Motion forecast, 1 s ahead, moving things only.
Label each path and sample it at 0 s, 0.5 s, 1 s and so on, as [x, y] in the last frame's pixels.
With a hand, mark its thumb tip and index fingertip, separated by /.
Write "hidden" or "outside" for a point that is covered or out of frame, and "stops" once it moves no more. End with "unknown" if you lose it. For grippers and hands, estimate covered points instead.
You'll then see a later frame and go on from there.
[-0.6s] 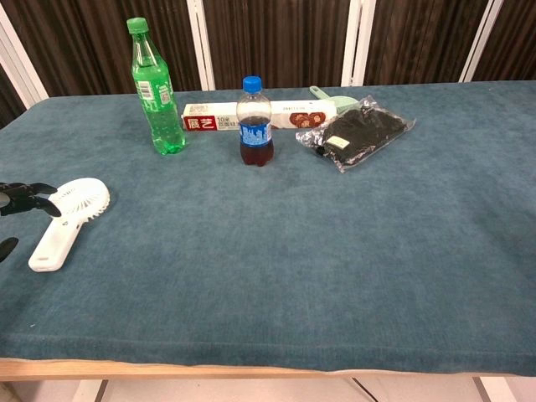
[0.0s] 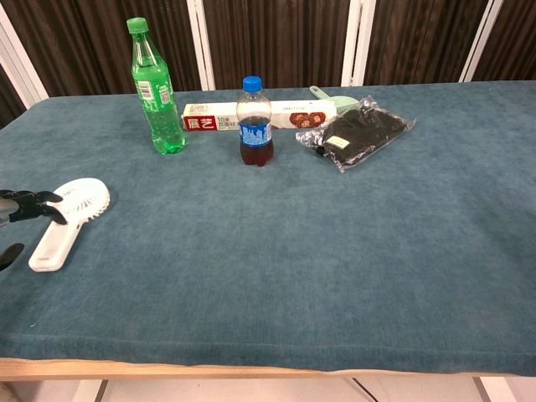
black robot hand: [23, 245]/[66, 223] [23, 246]/[68, 223] [21, 206]/[66, 160]

